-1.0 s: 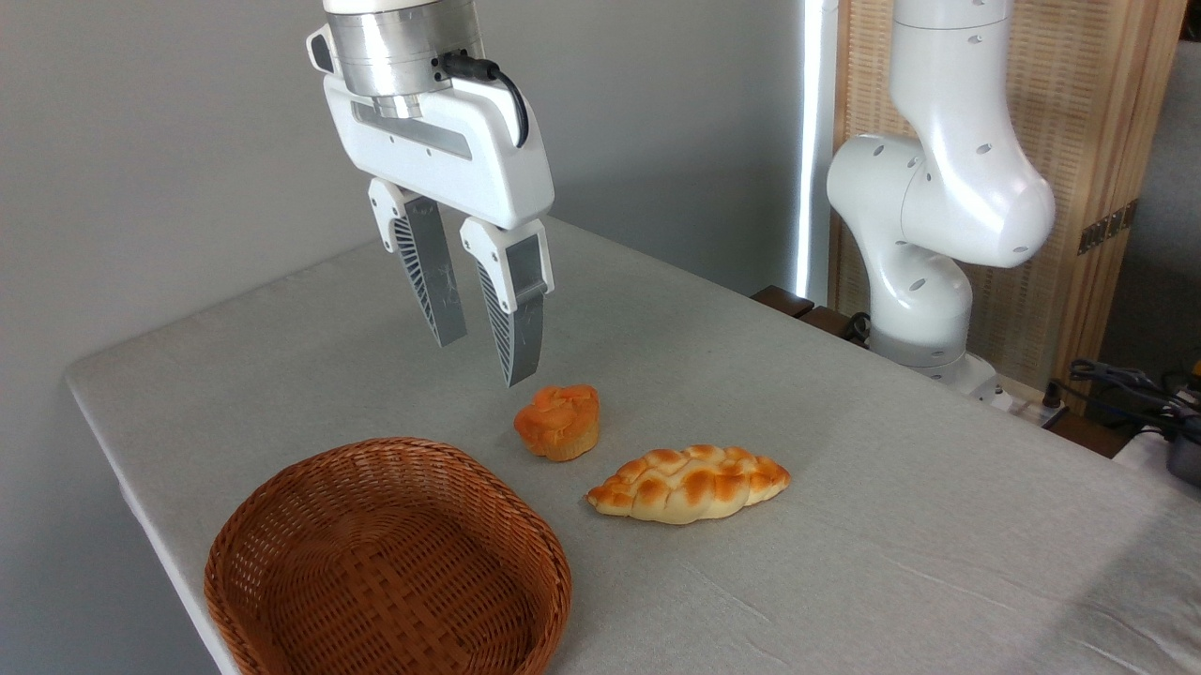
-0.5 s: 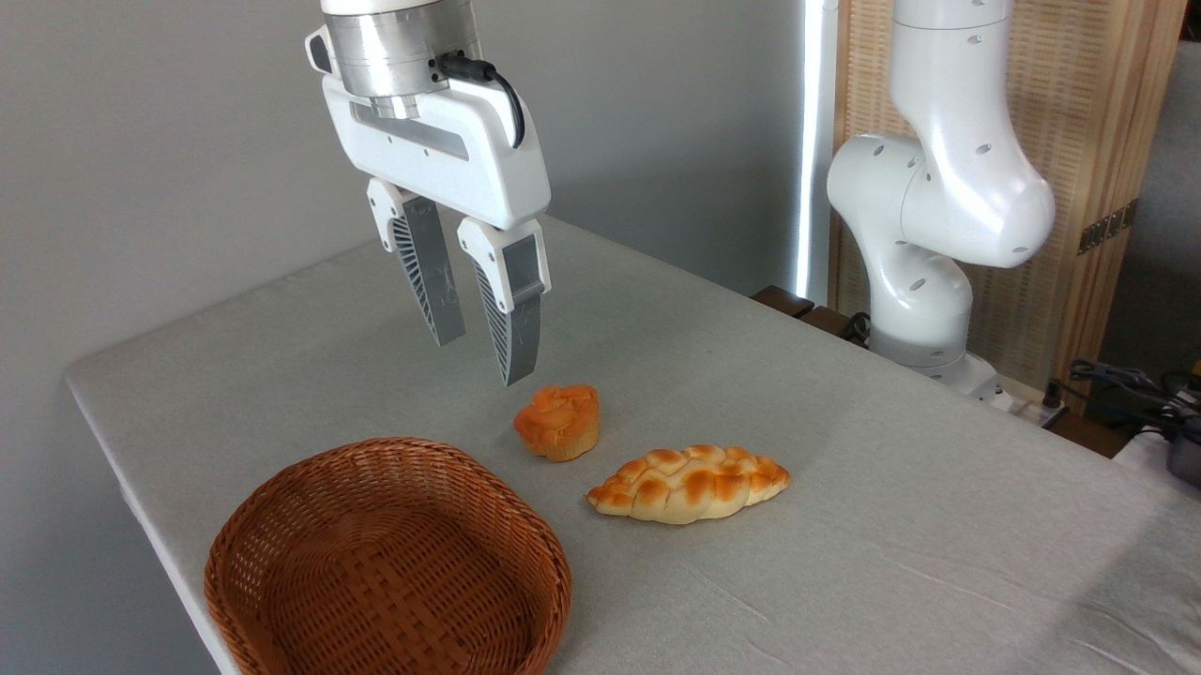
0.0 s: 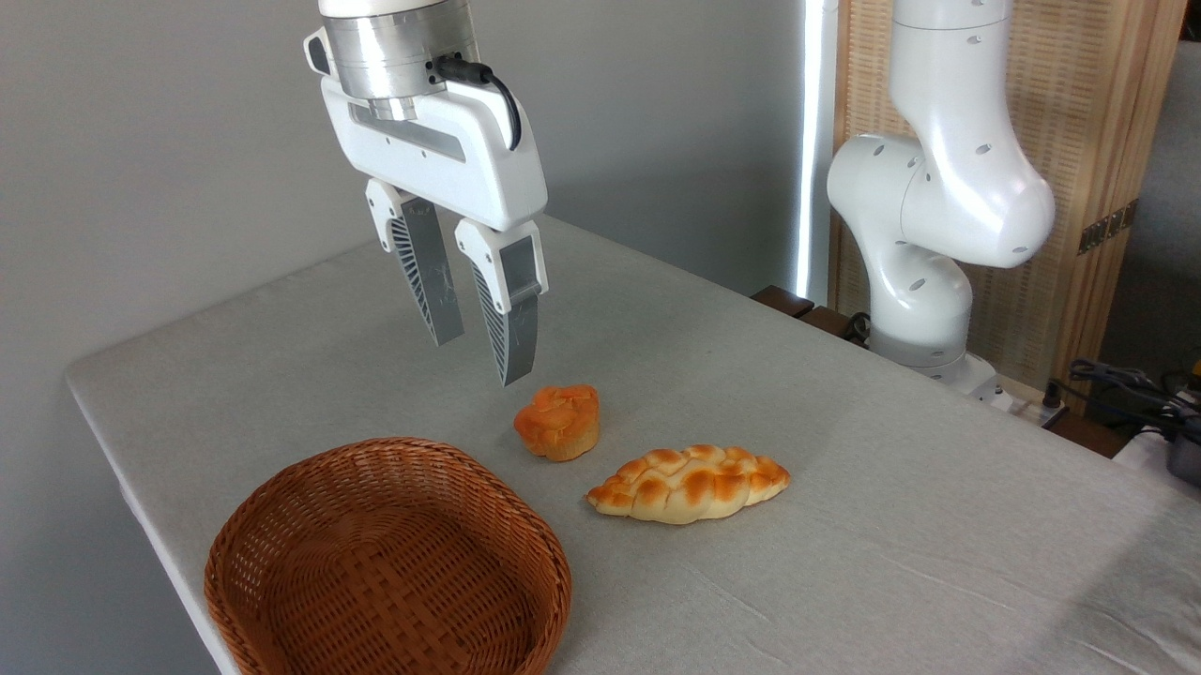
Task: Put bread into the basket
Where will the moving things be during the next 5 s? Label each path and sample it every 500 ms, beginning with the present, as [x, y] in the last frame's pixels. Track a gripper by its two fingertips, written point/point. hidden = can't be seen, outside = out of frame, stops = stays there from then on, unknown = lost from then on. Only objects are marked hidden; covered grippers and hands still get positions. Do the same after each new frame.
orange muffin: [557, 422] [557, 422] [557, 422] [557, 422] [557, 423] [555, 419] [509, 412] [435, 406] [357, 465] [363, 500] [366, 529]
white gripper with gray fingers: [448, 339]/[516, 381] [460, 347]/[524, 386] [512, 343]/[558, 386] [528, 361]/[556, 404] [530, 383]/[557, 426] [534, 399]/[552, 427] [493, 396]/[505, 414] [421, 385]/[432, 401] [345, 439]/[351, 459] [353, 476]/[355, 497] [379, 453]/[388, 481]

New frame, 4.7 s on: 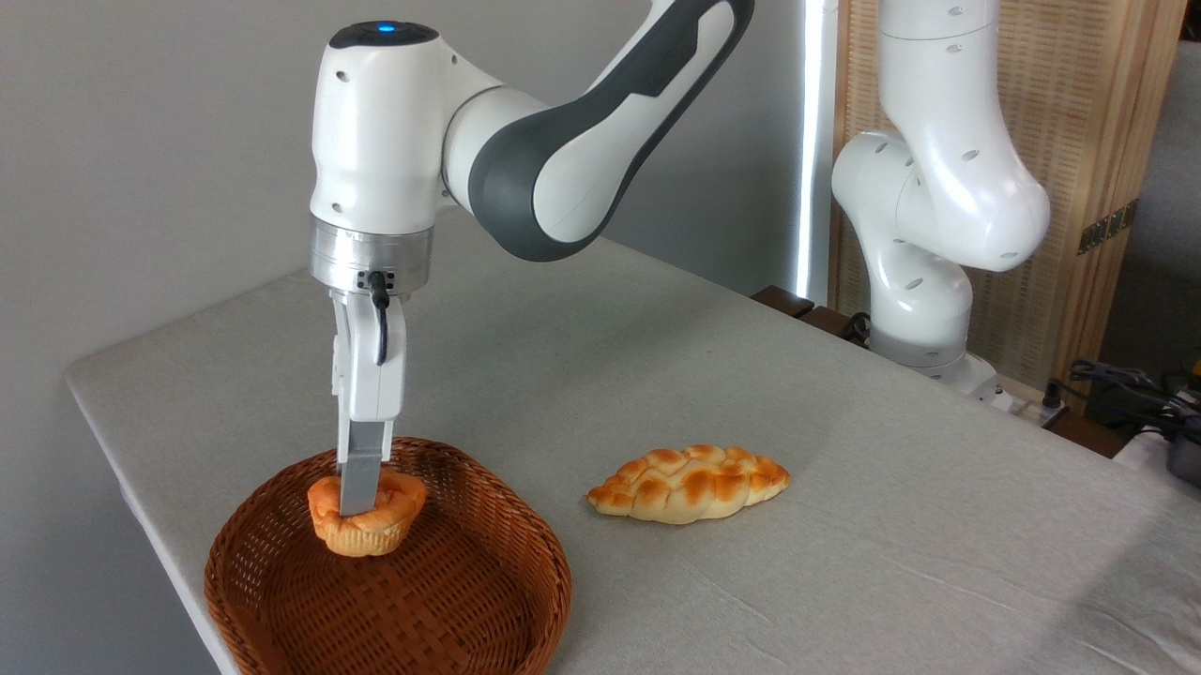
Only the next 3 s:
orange muffin: [366, 514] [366, 539] [366, 563] [366, 583] stops
white gripper with gray fingers: [357, 491]/[357, 512] [395, 427]/[408, 460] [433, 363]/[460, 407] [463, 312]/[504, 365] [462, 314]/[517, 362] [466, 316]/[524, 365] [469, 321]/[531, 369]

